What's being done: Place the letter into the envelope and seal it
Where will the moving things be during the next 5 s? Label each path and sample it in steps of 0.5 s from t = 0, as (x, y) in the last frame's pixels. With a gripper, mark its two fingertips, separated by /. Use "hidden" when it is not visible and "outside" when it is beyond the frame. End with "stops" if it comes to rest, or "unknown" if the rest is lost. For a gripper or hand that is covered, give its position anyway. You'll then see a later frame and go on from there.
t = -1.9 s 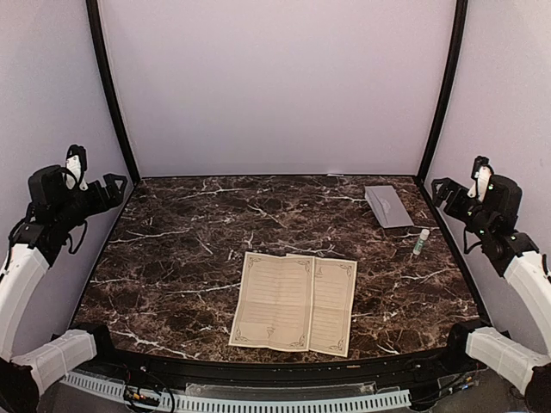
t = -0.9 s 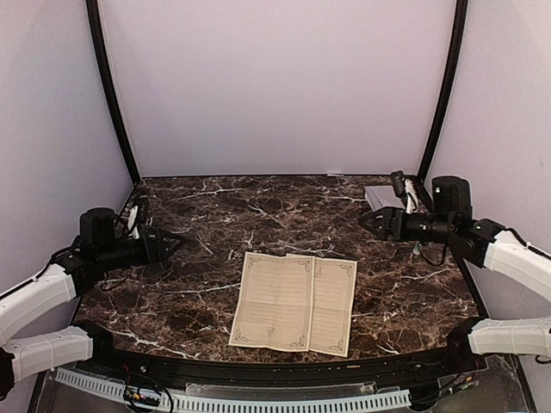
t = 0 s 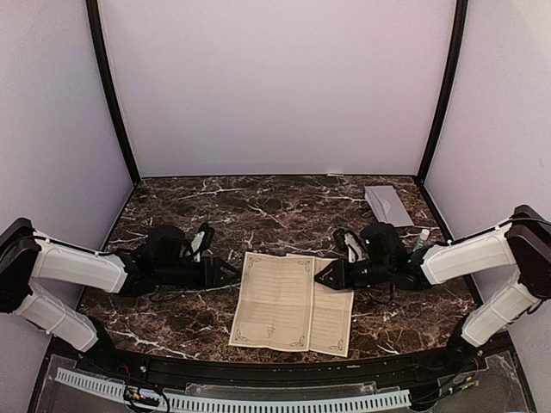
creased beige letter sheet: (274, 302) (274, 301) (274, 299) (273, 300) (278, 290) (296, 259) (312, 295) (328, 335) stops
robot's left gripper: (226, 276)/(239, 273) (232, 279)/(243, 276) (238, 284)/(245, 282) (241, 283)/(247, 281) (232, 274)/(240, 272) (212, 229)/(226, 226) (230, 224)/(237, 225) (243, 234)/(252, 237) (264, 296)/(276, 296) (280, 315)/(292, 314) (283, 320)/(294, 319)
robot's right gripper: (316, 278)/(323, 279) (309, 278)/(314, 279) (304, 273)/(309, 274) (300, 270)/(303, 271) (301, 262)/(301, 263) (316, 204)/(316, 204) (328, 173)/(328, 173) (326, 183)/(327, 183) (352, 261)/(373, 263) (371, 288)/(394, 296) (369, 302)/(382, 309)

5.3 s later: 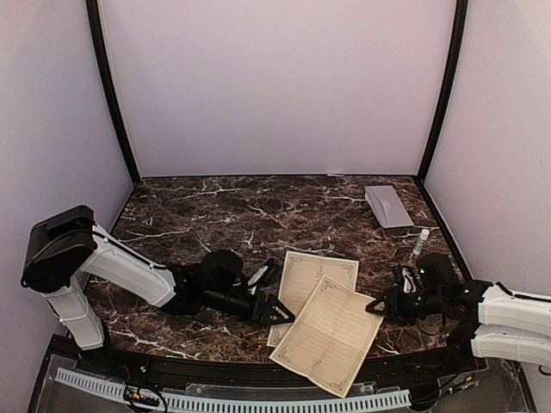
creased beige letter sheet: (330, 335) (328, 303) (326, 264) (320, 246) (311, 244) (307, 248) (302, 264) (294, 285) (292, 293) (289, 301) (289, 302)
robot's left gripper: (283, 319)/(294, 319) (282, 298)/(292, 298) (264, 259)/(273, 260) (253, 241)/(264, 246) (271, 250)/(273, 254) (272, 247)/(272, 247) (267, 254)/(267, 254) (267, 255)/(267, 255) (269, 259)/(269, 259) (269, 264)/(269, 265) (267, 265)/(268, 269)
robot's right gripper: (368, 307)/(375, 312) (367, 287)/(367, 287) (351, 229)/(351, 229) (351, 204)/(351, 204) (356, 200)/(356, 200) (353, 204)/(349, 203) (349, 171)/(342, 175) (309, 215)/(312, 214) (303, 265)/(302, 260) (298, 277)/(296, 274) (296, 278)/(296, 278)

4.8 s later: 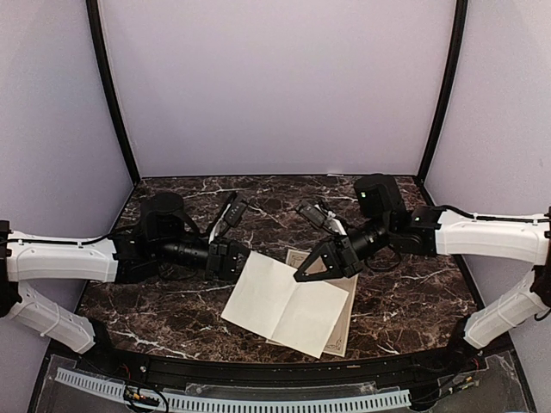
creased beige letter sheet: (286, 303) (297, 299) (287, 298) (281, 297) (273, 294) (271, 292) (266, 293) (272, 291) (285, 288) stops
robot's left gripper: (269, 267)/(269, 267) (225, 232)/(229, 240) (243, 245)/(251, 251) (260, 255)/(257, 258) (260, 257)/(260, 257) (254, 252)/(254, 252) (249, 250)/(249, 251) (245, 245)/(249, 250) (226, 213)/(237, 220) (267, 249)/(273, 255) (277, 251)/(281, 254)
robot's right gripper: (296, 279)/(296, 279) (294, 274)/(294, 274) (289, 275)/(289, 275) (286, 275)/(286, 275) (285, 276)/(282, 273) (282, 278)/(280, 276) (286, 282)/(286, 280) (289, 282)/(289, 282) (287, 271)/(287, 271) (286, 266)/(286, 266) (285, 266)/(285, 266)

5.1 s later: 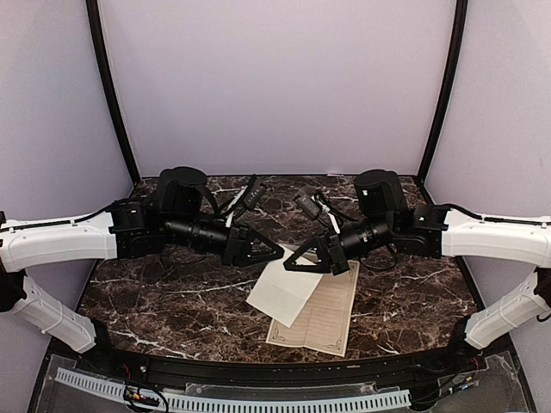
robot's left gripper: (279, 251)/(282, 254) (281, 251)/(282, 252) (276, 249)/(276, 249) (276, 253)/(277, 253) (278, 259)/(278, 259) (276, 258)/(279, 262) (276, 260)/(277, 263) (270, 264)/(271, 266) (268, 267)/(268, 267) (269, 270)/(270, 271) (271, 272)/(271, 272)
robot's right gripper: (285, 266)/(285, 266) (286, 267)/(286, 266) (288, 269)/(292, 262) (292, 260)/(295, 242) (284, 270)/(284, 260) (284, 267)/(284, 267) (283, 264)/(283, 264) (287, 259)/(287, 259) (288, 260)/(289, 254) (278, 260)/(278, 248) (275, 253)/(275, 253)

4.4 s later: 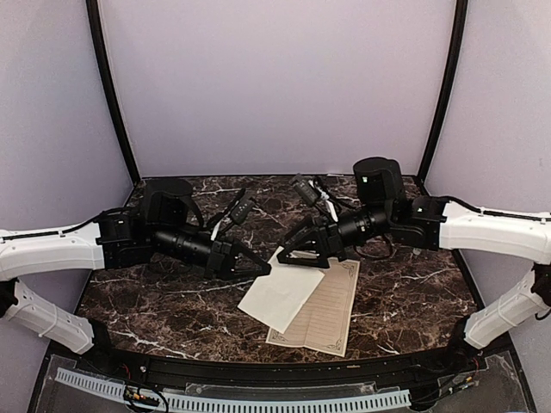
creased beige letter sheet: (282, 289) (285, 286) (292, 279) (301, 266) (302, 269) (300, 275) (298, 279) (297, 282) (251, 235) (194, 183) (178, 184)
robot's left gripper: (269, 270)/(269, 270) (270, 272)/(271, 272) (270, 271)/(271, 271) (267, 278)/(268, 279) (264, 274)/(269, 282) (262, 247)/(273, 260) (286, 268)/(290, 275) (287, 271)/(288, 273) (269, 249)/(270, 250) (186, 180)/(187, 180) (168, 180)/(169, 180)
robot's right gripper: (279, 259)/(279, 247) (274, 254)/(274, 254) (285, 237)/(285, 237) (297, 224)/(297, 224) (299, 225)/(299, 225) (294, 237)/(294, 237) (292, 241)/(292, 241) (291, 244)/(291, 243) (295, 228)/(305, 214) (330, 197)/(360, 193) (355, 200)/(379, 196)

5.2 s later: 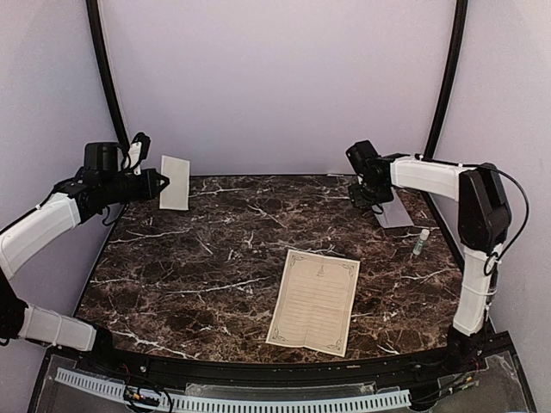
creased beige letter sheet: (175, 183) (175, 183) (176, 185) (176, 188) (175, 188) (172, 184) (169, 182) (165, 179) (168, 182) (205, 218) (241, 254)
flat beige stationery sheet: (314, 302) (314, 302) (314, 302) (314, 302) (314, 302) (314, 302) (314, 302) (317, 302) (350, 304) stops
grey envelope: (387, 206) (387, 206) (387, 206) (384, 203) (364, 173) (303, 192) (262, 236) (251, 255) (248, 281) (244, 283) (239, 286)
robot's left gripper: (168, 181)/(168, 181) (168, 181)/(168, 181) (169, 183)/(170, 183) (170, 186)/(171, 185) (170, 187)/(171, 187) (165, 182)/(166, 182) (162, 181)/(163, 181) (158, 178)/(159, 178) (160, 178)/(161, 178) (177, 182)/(178, 182) (235, 234)/(236, 234)
robot's right gripper: (358, 201)/(380, 196) (363, 209)/(376, 203) (370, 207)/(376, 204) (372, 205)/(372, 205) (369, 159)/(369, 159) (316, 180)/(317, 180) (268, 234)/(268, 234) (249, 249)/(249, 248) (229, 278)/(233, 276) (219, 262)/(245, 250) (271, 216)/(285, 198)

